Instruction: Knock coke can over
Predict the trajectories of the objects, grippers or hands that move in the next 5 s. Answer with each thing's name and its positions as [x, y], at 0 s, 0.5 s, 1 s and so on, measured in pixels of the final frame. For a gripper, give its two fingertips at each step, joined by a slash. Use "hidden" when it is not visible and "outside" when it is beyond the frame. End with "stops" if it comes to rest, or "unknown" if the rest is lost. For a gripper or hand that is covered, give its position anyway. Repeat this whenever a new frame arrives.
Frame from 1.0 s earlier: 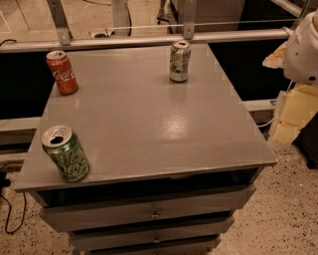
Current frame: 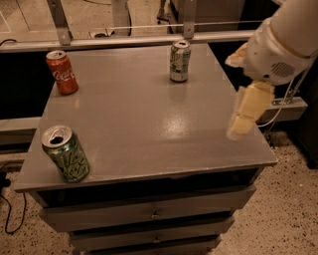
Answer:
red Coca-Cola can: [63, 73] [63, 73] [63, 73] [63, 73] [63, 73] [63, 73] [63, 73] [62, 73] [62, 72] [68, 68] [84, 55]
robot gripper: [234, 136]/[227, 62] [179, 127]/[177, 62] [138, 121]/[140, 63] [129, 118]/[133, 61] [109, 109]/[117, 56] [84, 99]/[99, 52] [62, 92]/[87, 50] [45, 86]/[72, 52] [38, 78]/[53, 63] [46, 73]/[59, 61] [64, 59]/[76, 48]

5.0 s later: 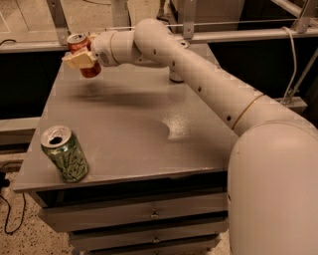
red Coca-Cola can: [84, 55] [104, 54] [120, 65] [129, 76] [130, 83] [127, 88] [124, 95] [119, 104] [117, 102] [117, 106] [117, 106]
robot gripper: [64, 59]/[76, 48] [86, 61]/[96, 48] [104, 75]/[112, 60] [116, 90]/[121, 73] [120, 101]/[123, 83] [119, 107]/[121, 88] [120, 112]/[119, 85] [121, 117]/[116, 78] [125, 118]/[118, 72] [145, 111]/[141, 63] [177, 103]/[178, 53]

